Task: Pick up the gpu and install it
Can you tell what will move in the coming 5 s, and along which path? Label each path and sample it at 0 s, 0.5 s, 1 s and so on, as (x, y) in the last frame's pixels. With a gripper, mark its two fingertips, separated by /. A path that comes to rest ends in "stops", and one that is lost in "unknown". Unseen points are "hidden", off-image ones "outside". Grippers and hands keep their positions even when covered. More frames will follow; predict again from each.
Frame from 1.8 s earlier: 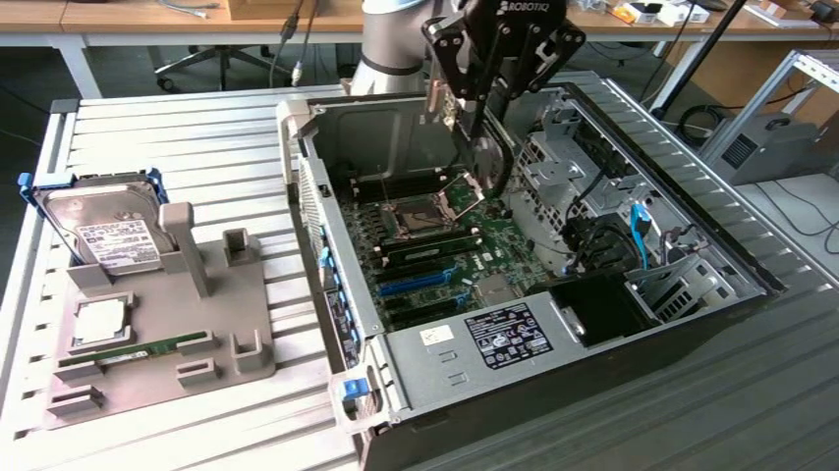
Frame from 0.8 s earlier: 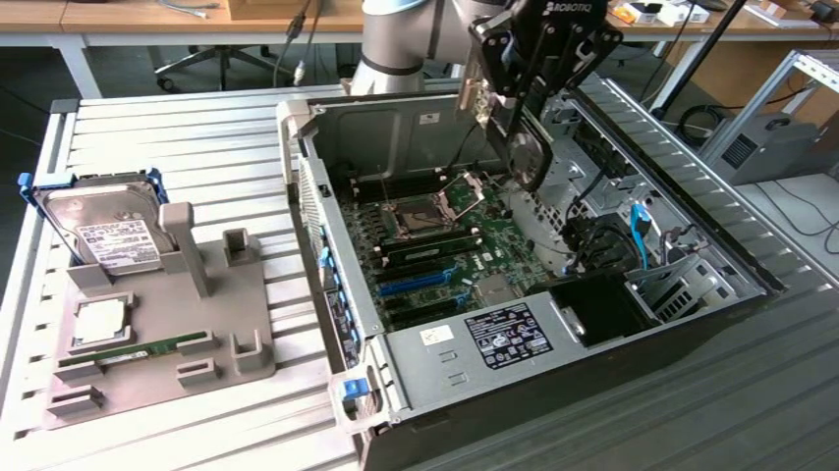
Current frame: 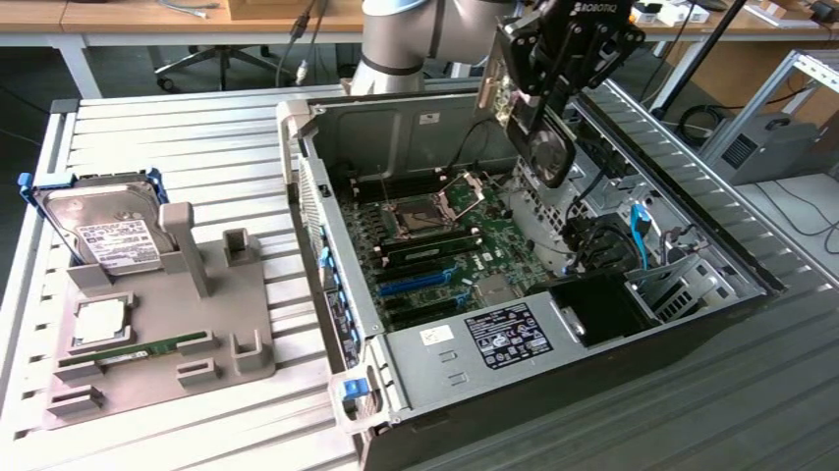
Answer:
graphics card: (531, 130) (544, 127) (550, 126) (551, 126) (552, 126) (558, 124) (567, 123) (572, 122) stops
gripper: (548, 115)/(533, 117) (563, 114)/(548, 115) (567, 113)/(552, 115) (567, 113)/(552, 115) (567, 113)/(552, 115) (574, 112)/(559, 114) (589, 111)/(575, 112) stops

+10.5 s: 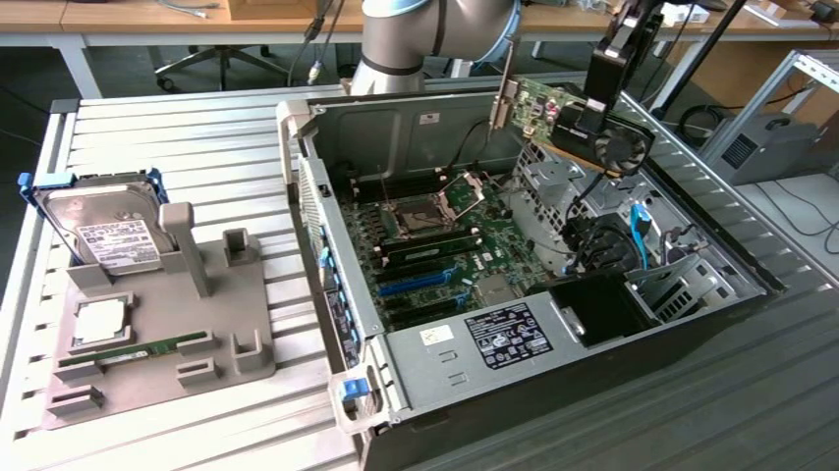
graphics card: (572, 123) (570, 123) (568, 122) (567, 122) (565, 122) (563, 122) (560, 122) (558, 122) (556, 123) stops
gripper: (598, 112)/(593, 120) (597, 111)/(593, 119) (596, 110)/(593, 118) (593, 108)/(591, 117) (590, 106)/(589, 115) (588, 105)/(589, 115) (586, 105)/(588, 115) (584, 104)/(587, 115) (582, 104)/(586, 115) stops

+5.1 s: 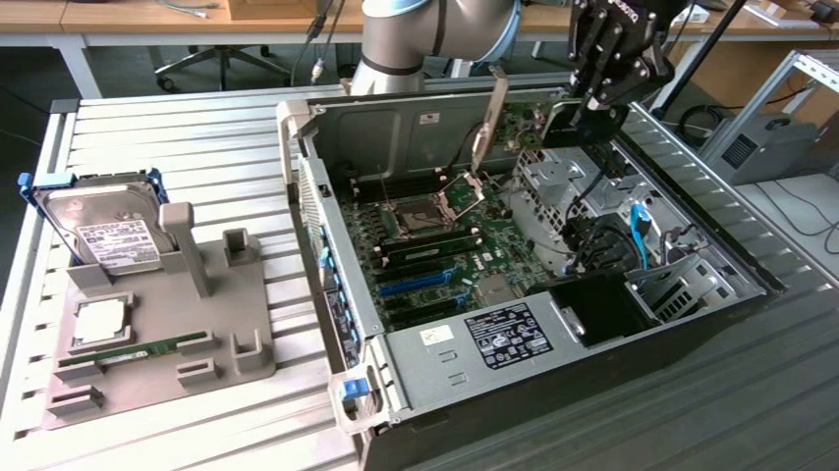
graphics card: (551, 124) (549, 124) (548, 124) (548, 124) (546, 125) (545, 126) (543, 126) (537, 127) (532, 127) stops
gripper: (575, 103)/(583, 113) (572, 102)/(581, 112) (572, 102)/(581, 112) (572, 102)/(581, 112) (571, 102)/(580, 113) (570, 102)/(578, 113) (567, 102)/(576, 113) (561, 103)/(570, 114) (554, 104)/(562, 115) stops

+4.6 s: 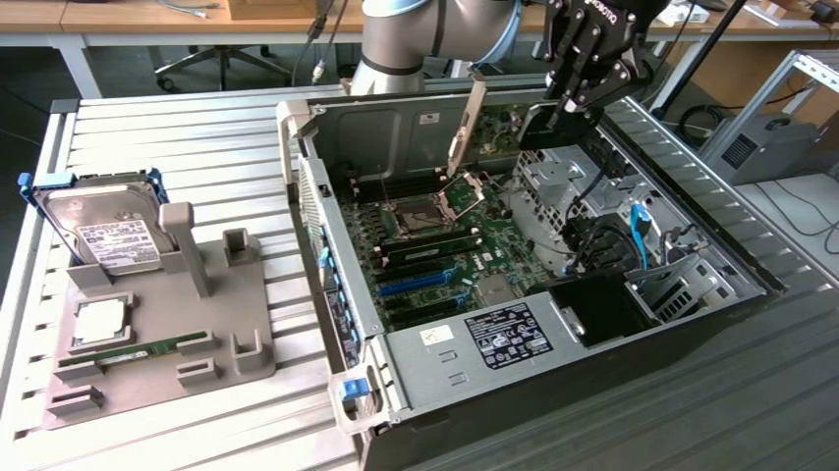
graphics card: (526, 128) (526, 128) (522, 137) (519, 145) (515, 154) (512, 161) (509, 166) (507, 171) (505, 175) (503, 179) (502, 184)
gripper: (550, 105)/(558, 116) (550, 105)/(558, 116) (547, 111)/(555, 123) (542, 123)/(550, 134) (539, 132)/(546, 143) (536, 138)/(543, 149) (534, 144)/(541, 155) (532, 148)/(539, 159) (530, 153)/(537, 164) (527, 159)/(534, 170) (525, 164)/(532, 174)

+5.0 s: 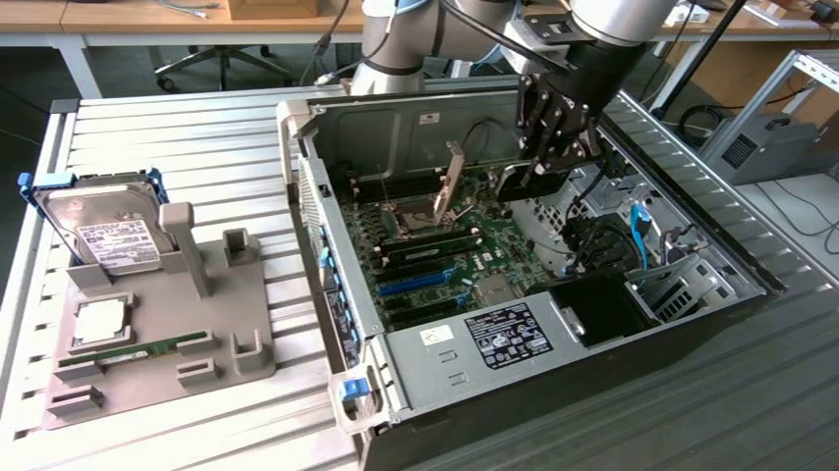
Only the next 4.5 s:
graphics card: (502, 184) (501, 184) (496, 185) (486, 187) (472, 190) (467, 193) (468, 196) (468, 197) (460, 211) (445, 235)
gripper: (525, 164)/(532, 174) (525, 164)/(532, 175) (520, 165)/(527, 176) (508, 167)/(514, 178) (495, 169)/(501, 180) (491, 171)/(497, 182) (493, 174)/(499, 186) (492, 175)/(498, 186) (484, 189)/(490, 201) (469, 218)/(475, 230)

